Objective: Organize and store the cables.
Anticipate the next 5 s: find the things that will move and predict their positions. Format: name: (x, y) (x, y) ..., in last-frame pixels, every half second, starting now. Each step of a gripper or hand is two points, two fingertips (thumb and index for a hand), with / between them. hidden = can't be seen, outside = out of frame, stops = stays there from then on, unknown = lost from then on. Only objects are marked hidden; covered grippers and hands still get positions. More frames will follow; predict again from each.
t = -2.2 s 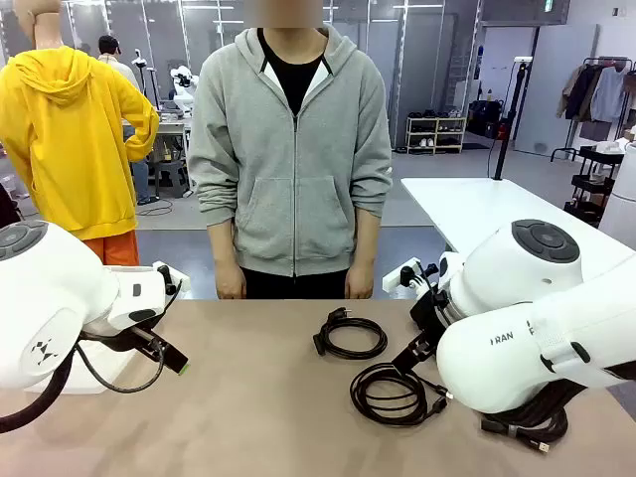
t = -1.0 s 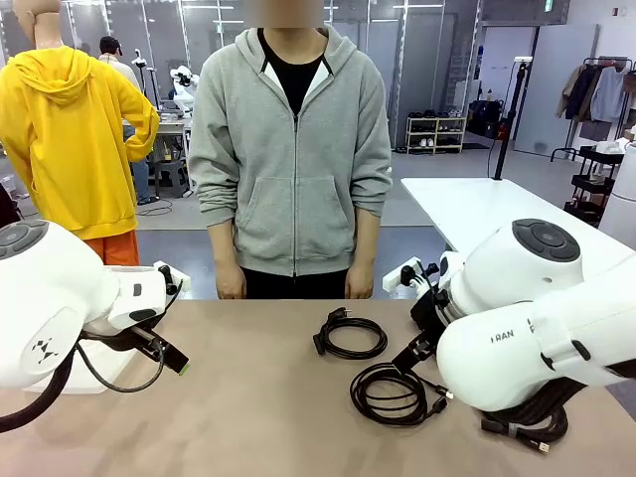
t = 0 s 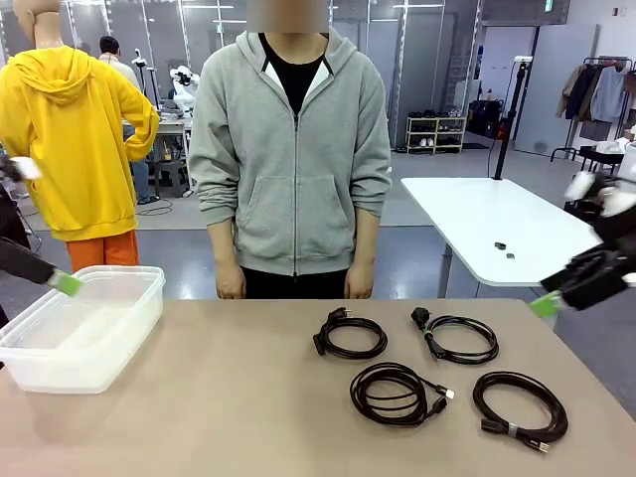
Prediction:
black coiled power cord: (350, 335) (350, 335) (350, 335) (347, 332) (340, 283) (333, 222) (370, 216) (432, 204) (457, 200) hidden hidden
hand on the left: (243, 297)/(238, 305) (247, 296)/(243, 305) (250, 293)/(245, 302) (241, 292)/(237, 299) (272, 268)/(271, 276) (313, 238)/(315, 247) (386, 206)/(386, 221) (458, 207)/(460, 219) (490, 223)/(498, 230) outside outside
hand on the right: (347, 296)/(353, 304) (347, 295)/(352, 303) (326, 281)/(330, 292) (315, 311)/(328, 322) (324, 264)/(332, 276) (337, 195)/(338, 210) (376, 194)/(380, 206) (433, 182)/(441, 193) (456, 183)/(465, 192) outside outside
robot's left gripper: (79, 292)/(61, 280) outside outside stops
robot's right gripper: (540, 290)/(531, 310) outside outside outside outside outside outside (517, 263)/(496, 274) (472, 264)/(436, 270) (460, 290)/(420, 292) (451, 322)/(411, 322)

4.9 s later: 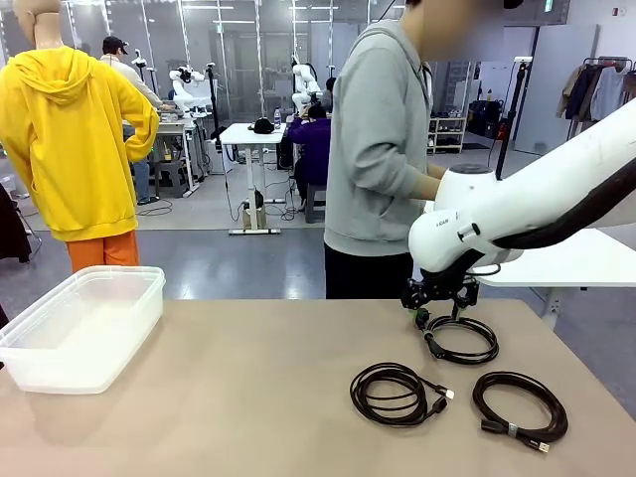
black coiled power cord: hidden hidden (417, 206) (393, 209) (369, 212) (376, 215) (396, 215) hidden hidden hidden hidden
black coiled power cord with grey tie: (457, 337) (457, 337) (457, 337) (458, 338) (458, 339) (464, 323) (472, 313) (444, 316) (393, 322) (342, 328) (319, 339)
small black cable tie: hidden hidden (418, 186) (390, 191) (361, 196) (367, 199) (390, 199) hidden hidden hidden hidden
hand on the left: outside (454, 179)/(459, 185) (416, 185)/(420, 190) (386, 190)/(391, 197) (356, 195)/(361, 205) (361, 196)/(365, 205) (384, 194)/(389, 202) outside outside outside outside
hand on the right: outside (442, 176)/(451, 183) (414, 179)/(424, 186) (388, 182)/(396, 190) (361, 184)/(368, 194) (367, 189)/(373, 198) (389, 189)/(396, 197) outside outside outside outside
robot's right gripper: (453, 318)/(413, 319) (447, 329)/(408, 329) (439, 337)/(402, 334) (434, 342)/(409, 340) (430, 342)/(423, 341) (434, 321)/(426, 320) (447, 299)/(439, 299) (445, 304)/(437, 304) (410, 296)/(401, 297) (328, 306)/(319, 308) (271, 348)/(263, 351)

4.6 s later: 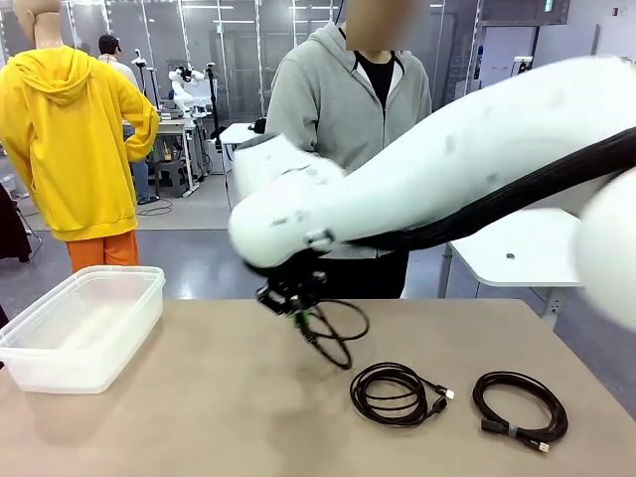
black coiled power cord with grey tie: (332, 329) (315, 342) (299, 355) (282, 368) stops
hand on the left: outside outside outside outside outside (400, 158)/(406, 153) (405, 156)/(411, 150) (409, 155)/(415, 150) (412, 157)/(418, 158) (413, 164)/(420, 170) (411, 168)/(418, 171)
robot's left gripper: outside outside outside outside outside outside outside outside outside (63, 265)/(45, 250) (193, 339)/(172, 315)
robot's right gripper: (312, 317)/(304, 319) (267, 351)/(259, 354) (267, 353)/(237, 361) (283, 324)/(243, 334) (344, 294)/(302, 302) (426, 269)/(392, 274) (520, 288)/(495, 298) (579, 302)/(561, 311) (591, 306)/(572, 315) stops

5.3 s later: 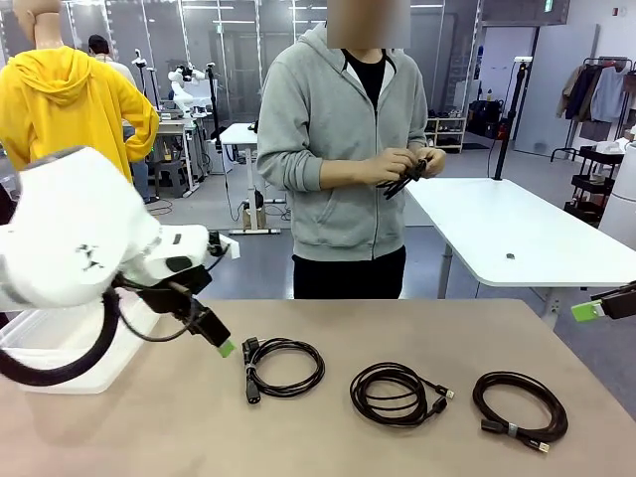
black coiled power cord: (402, 177) (402, 177) (402, 181) (402, 186) (420, 206) (440, 207) (428, 223) (416, 240) (420, 269) (451, 320) (456, 326)
black coiled power cord with grey tie: (282, 368) (282, 368) (282, 368) (282, 368) (282, 368) (282, 368) (282, 368) (282, 368) (282, 368) (281, 366) (278, 356)
small black cable tie: (415, 167) (414, 168) (418, 174) (422, 180) (430, 204) (449, 206) (434, 223) (417, 240) (400, 264) (428, 324) (430, 326)
hand on the left: (409, 162)/(416, 158) (409, 162)/(416, 156) (414, 168)/(422, 166) (419, 174)/(427, 177) (422, 198)/(427, 209) (431, 199)/(437, 209) (421, 214)/(420, 225) (407, 228)/(401, 241) (361, 242)/(359, 259) (266, 259)/(260, 270) (277, 276)/(271, 287)
hand on the right: (419, 156)/(423, 171) (417, 155)/(422, 170) (420, 163)/(423, 177) (422, 172)/(424, 185) (421, 193)/(430, 206) (440, 201)/(455, 211) (433, 219)/(445, 230) (425, 237)/(436, 248) (426, 259)/(445, 267) (459, 295)/(474, 302) (430, 277)/(439, 284)
robot's left gripper: (226, 352)/(200, 330) (249, 349)/(216, 332) (258, 352)/(219, 341) (261, 350)/(221, 341) (259, 351)/(219, 342) (254, 374)/(210, 370) (265, 373)/(222, 375) (262, 373)/(239, 376) (253, 372)/(248, 373) (255, 371)/(247, 372) (250, 335)/(241, 336)

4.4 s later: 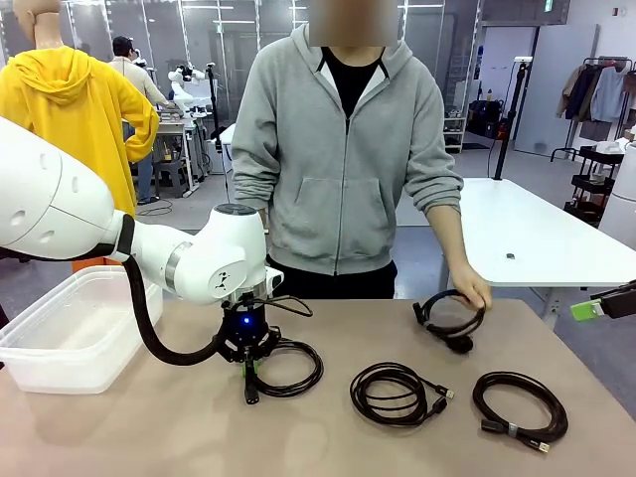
black coiled power cord: (450, 319) (455, 325) (459, 331) stops
black coiled power cord with grey tie: (281, 368) (278, 358) (275, 348) (258, 331) (219, 303) (165, 288) (100, 282) (70, 286) (85, 306) (86, 321) (84, 328)
loosely coiled black USB cable: (396, 395) (396, 395) (396, 395) (396, 395) (396, 395) (390, 384) (380, 366) (364, 342) (360, 285) (395, 221) (421, 206)
hand on the left: (264, 255)/(258, 266) (275, 272)/(269, 284) (285, 289)/(279, 301) (308, 293)/(303, 306) (350, 278)/(349, 290) (375, 290)/(373, 301) (388, 320)/(384, 331) (383, 321)/(377, 332) (367, 263)/(359, 277) (388, 211)/(380, 227) (417, 203)/(416, 218)
hand on the right: (465, 299)/(481, 306) (436, 280)/(446, 288) (406, 262)/(411, 269) (398, 258)/(398, 267) (420, 278)/(420, 288) (427, 280)/(426, 290) (422, 270)/(421, 280) (411, 267)/(410, 277) (397, 262)/(394, 276) (406, 230)/(405, 247) (429, 199)/(436, 212)
robot's left gripper: (255, 372)/(247, 373) (252, 344)/(243, 345) (250, 331)/(241, 331) (249, 333)/(240, 333) (224, 300)/(215, 300) (128, 268)/(120, 269) (40, 255)/(33, 255) (51, 272)/(45, 272) (73, 298)/(66, 298) (84, 313)/(63, 315) (90, 309)/(61, 311)

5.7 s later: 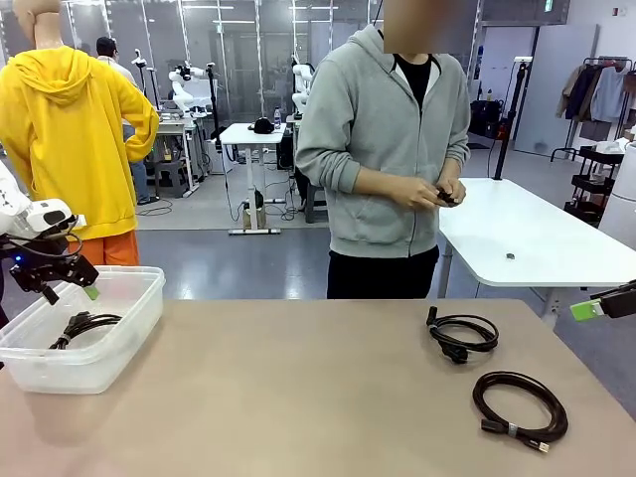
loosely coiled black USB cable: (435, 196) (433, 194) (433, 185) (436, 180) (435, 169) (436, 167) (435, 171) (439, 177) (460, 191) hidden hidden
hand on the left: (438, 192)/(447, 205) (436, 189)/(446, 202) (438, 179)/(443, 189) (439, 171)/(445, 181) (445, 155)/(452, 161) (444, 145)/(452, 150) (445, 151)/(453, 153) (450, 162)/(457, 165) (474, 205)/(481, 211) (503, 252)/(511, 251) outside
hand on the right: (443, 189)/(449, 201) (442, 188)/(448, 200) (445, 181)/(444, 193) (447, 176)/(444, 189) (448, 153)/(452, 165) (452, 148)/(454, 158) (452, 153)/(453, 164) (455, 162)/(453, 171) (463, 176)/(469, 185) outside (458, 174)/(465, 182)
robot's left gripper: (95, 298)/(58, 301) (95, 301)/(58, 304) (95, 300)/(59, 303) (68, 280)/(42, 275) (18, 305)/(6, 286) (13, 312)/(3, 292) stops
robot's right gripper: (591, 304)/(572, 313) (591, 304)/(572, 313) (591, 304)/(572, 313) (591, 304)/(572, 313) (591, 304)/(572, 313) (591, 304)/(572, 313) (591, 304)/(572, 313) (517, 295)/(486, 303) (477, 292)/(443, 299) (462, 310)/(428, 314) (448, 330)/(414, 332)

